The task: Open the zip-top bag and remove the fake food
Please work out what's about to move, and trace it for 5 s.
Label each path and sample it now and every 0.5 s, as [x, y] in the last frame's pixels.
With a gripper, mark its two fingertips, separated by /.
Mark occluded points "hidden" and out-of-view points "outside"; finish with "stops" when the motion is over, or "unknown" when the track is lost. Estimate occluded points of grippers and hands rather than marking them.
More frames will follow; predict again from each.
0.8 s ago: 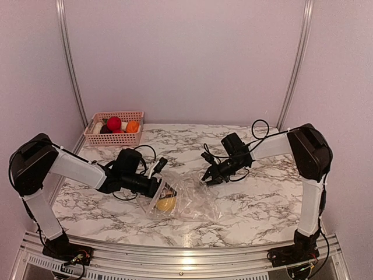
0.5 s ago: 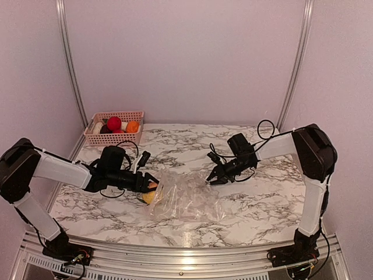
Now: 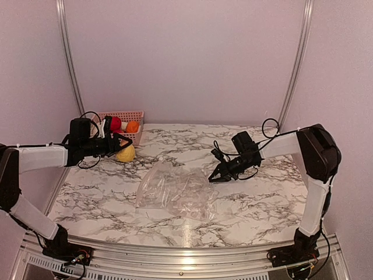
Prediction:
clear zip-top bag: [178, 191] [178, 189] [178, 189] [178, 188] [178, 184] [176, 182] [174, 186] [175, 186] [182, 177] [180, 174] [178, 172]
yellow fake lemon: [125, 152] [113, 107] [121, 105] [134, 115] stops
robot's left gripper: [126, 146]/[133, 142] [109, 104]/[117, 97] [115, 103]/[124, 97] [118, 109]/[129, 99] [122, 105]/[135, 98] [133, 151]/[142, 149] [141, 157]/[149, 157] [147, 160]/[148, 160] [144, 155]/[144, 155] [139, 149]/[147, 145] [129, 179]/[139, 175]
robot's right gripper: [209, 180]/[210, 180] [211, 178]/[211, 178] [211, 177]/[211, 177] [211, 176]/[211, 176] [210, 171]/[210, 171] [205, 166]/[205, 166] [202, 168]/[202, 168] [203, 167]/[203, 167] [221, 160]/[221, 160] [222, 157]/[229, 160] [215, 177]/[222, 180]

